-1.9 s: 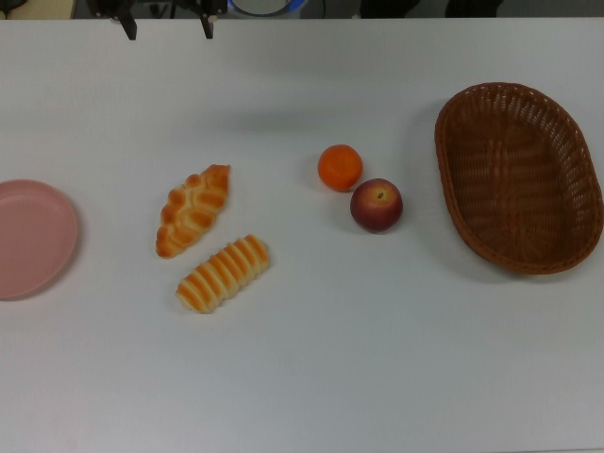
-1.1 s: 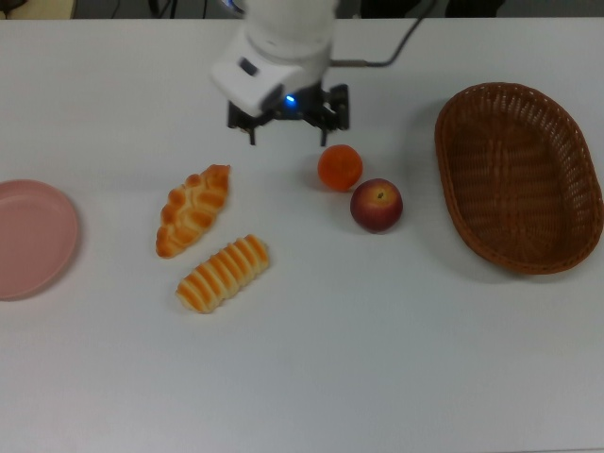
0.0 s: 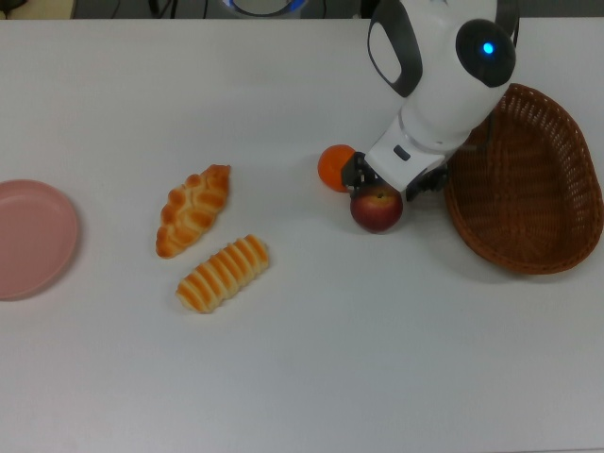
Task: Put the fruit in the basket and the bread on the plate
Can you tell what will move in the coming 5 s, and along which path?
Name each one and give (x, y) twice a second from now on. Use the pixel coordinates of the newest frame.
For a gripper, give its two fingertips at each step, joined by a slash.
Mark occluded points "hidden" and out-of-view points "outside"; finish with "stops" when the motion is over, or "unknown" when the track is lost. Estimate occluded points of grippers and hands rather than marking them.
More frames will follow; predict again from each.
red apple: (377, 205) (378, 206) (379, 209) (424, 182) (490, 153) (534, 140) (538, 144) stops
gripper: (355, 193)/(407, 197) (353, 206)/(404, 210) (352, 210)/(400, 215) (384, 187)/(440, 193) (499, 129)/(551, 127) (513, 109)/(567, 108) (397, 148)/(455, 170) (265, 183)/(309, 222) (202, 222)/(233, 267) (212, 250)/(243, 291) (214, 265)/(236, 293)

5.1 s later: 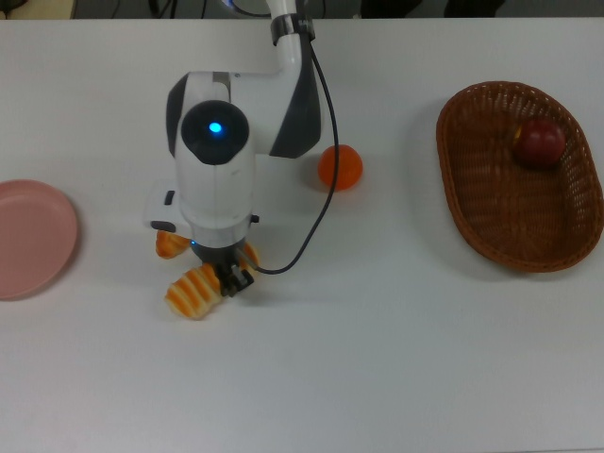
ridged bread roll: (212, 278) (95, 255) (25, 246) stops
gripper: (210, 269)/(228, 293) (87, 254)/(91, 268) (25, 244)/(26, 257) (22, 234)/(26, 268) (18, 219)/(30, 265) (136, 191)/(177, 227) (252, 176)/(302, 199) (298, 150)/(350, 167) (326, 154)/(375, 166) (316, 166)/(358, 177) (310, 172)/(353, 185)

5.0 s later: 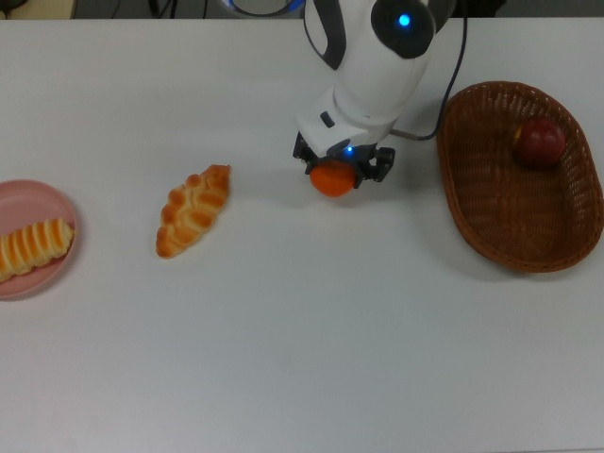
orange: (333, 174) (410, 151) (469, 139) (502, 173) (484, 159) (477, 172) stops
braided bread: (192, 210) (192, 210) (192, 210) (192, 210) (192, 210) (192, 210) (192, 210) (192, 210) (184, 210) (119, 202) (22, 171)
gripper: (311, 171)/(355, 184) (382, 150)/(429, 160) (443, 138)/(490, 146) (469, 131)/(522, 140) (399, 144)/(454, 167) (232, 181)/(272, 220) (180, 190)/(222, 223) (165, 199)/(211, 225) (163, 207)/(195, 225) (110, 205)/(123, 216) (5, 172)/(12, 185)

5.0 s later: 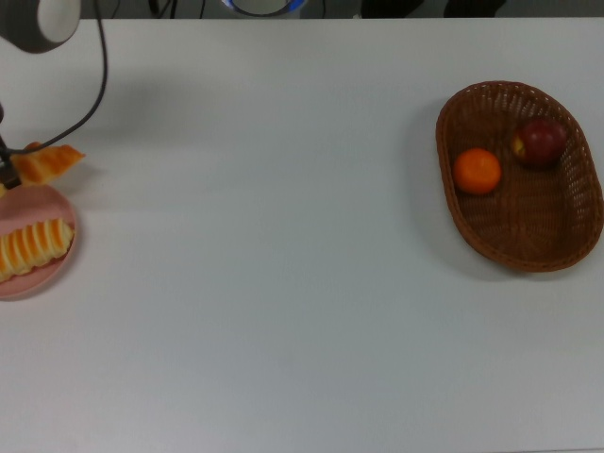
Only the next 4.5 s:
ridged bread roll: (25, 249) (23, 253) (18, 261) stops
braided bread: (22, 171) (23, 200) (19, 210) stops
pink plate: (18, 240) (14, 244) (9, 252) stops
gripper: (5, 172)/(12, 185) (9, 208)/(16, 221) outside/(9, 232) outside/(4, 236) (68, 161)/(107, 197) (174, 135)/(233, 155) (227, 111)/(290, 122) (218, 87)/(284, 97) (209, 87)/(275, 98) unknown

